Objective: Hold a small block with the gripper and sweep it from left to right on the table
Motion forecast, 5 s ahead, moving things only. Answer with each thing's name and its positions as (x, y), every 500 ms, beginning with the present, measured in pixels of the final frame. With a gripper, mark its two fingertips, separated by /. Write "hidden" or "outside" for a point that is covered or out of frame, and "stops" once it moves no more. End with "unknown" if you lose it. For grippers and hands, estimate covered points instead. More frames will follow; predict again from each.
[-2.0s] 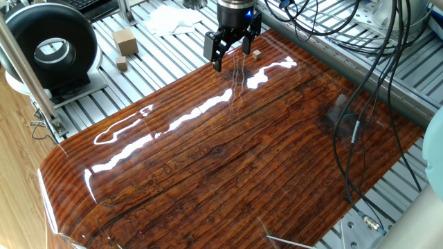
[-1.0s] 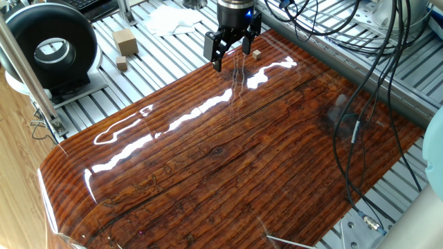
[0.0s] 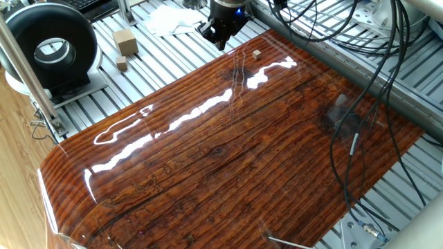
gripper: (220, 48)/(220, 48) (221, 49)/(222, 49) (223, 52)/(224, 52) (226, 54)/(227, 54) (226, 55)/(226, 55) (228, 57)/(228, 57) (231, 63)/(231, 62) (236, 69)/(236, 69) (240, 61)/(241, 61) (251, 52)/(252, 52) (257, 48)/(260, 46)

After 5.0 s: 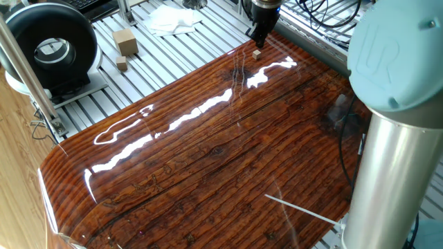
gripper: (257, 49)/(260, 46) (259, 48)/(262, 46) (258, 47)/(266, 42) (257, 46)/(265, 41) (251, 47)/(260, 43) (250, 51)/(259, 46) (252, 54)/(260, 49) stops

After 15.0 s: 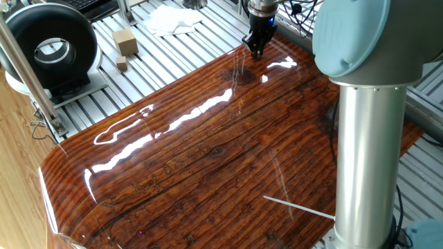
gripper: (255, 57)/(255, 57) (255, 56)/(256, 56) (255, 57)/(255, 57) (254, 57)/(254, 57) (254, 57)/(254, 57) (253, 57)/(253, 56) (253, 56)/(253, 56) (252, 55)/(253, 55) (250, 53)/(250, 52) stops

